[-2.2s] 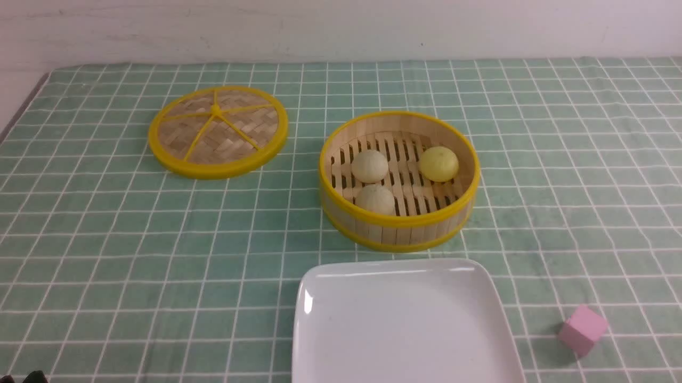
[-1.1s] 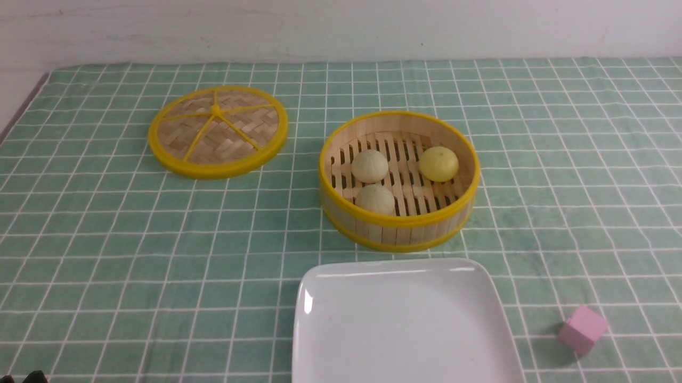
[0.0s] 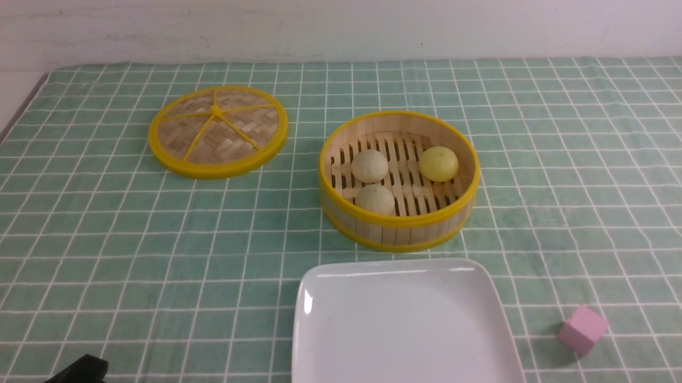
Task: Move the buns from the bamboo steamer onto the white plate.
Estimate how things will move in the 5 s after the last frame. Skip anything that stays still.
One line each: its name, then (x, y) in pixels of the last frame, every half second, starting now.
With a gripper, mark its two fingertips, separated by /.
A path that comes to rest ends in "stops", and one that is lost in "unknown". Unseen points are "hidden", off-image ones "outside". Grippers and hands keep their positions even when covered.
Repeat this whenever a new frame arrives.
yellow bun: (439, 164) (439, 164) (439, 164) (439, 164) (440, 164) (449, 167) (449, 227) (449, 287) (450, 335) stops
robot's left gripper: outside/(96, 365) (74, 340)/(77, 338) outside outside outside outside outside outside (151, 346)/(154, 345) (288, 217)/(291, 217) (369, 176)/(396, 178)
robot's right gripper: outside outside (573, 336)/(573, 336) (452, 187)/(464, 184) (428, 165)/(449, 155) (453, 159)/(454, 158) (478, 279)/(480, 278) (440, 318)/(468, 298) (624, 338)/(625, 338) outside outside

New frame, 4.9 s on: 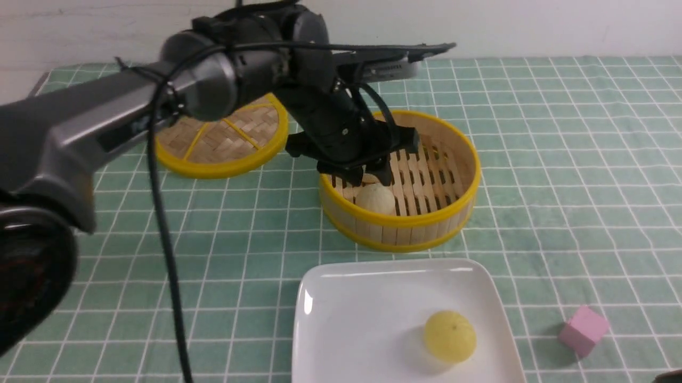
off-white bun: (375, 201) (372, 199) (368, 242) (364, 296) (354, 327) stops
off-white bun: hidden hidden hidden hidden (370, 166) (370, 166) (369, 167) (340, 96) (328, 232) hidden hidden
robot's left gripper: (364, 180)/(390, 179) (372, 192)/(379, 192) (336, 132)/(339, 132) (365, 303)/(368, 304) (354, 277)/(389, 284) (380, 146)/(382, 146) (363, 158)/(390, 160) (360, 112)/(362, 113) (290, 193)/(293, 193) outside (356, 379)/outside

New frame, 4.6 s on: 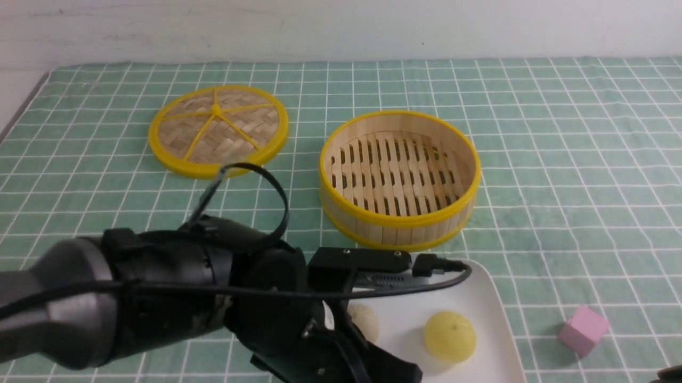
robot's left gripper: outside (356, 355)/(405, 367) (352, 319)/(370, 326) (357, 321)/(358, 321) (356, 321)/(356, 321) (353, 318)/(354, 318) (299, 255)/(300, 256) (212, 285)/(213, 285) (232, 296)/(234, 297) (144, 311)/(147, 312) (25, 363)/(31, 363)

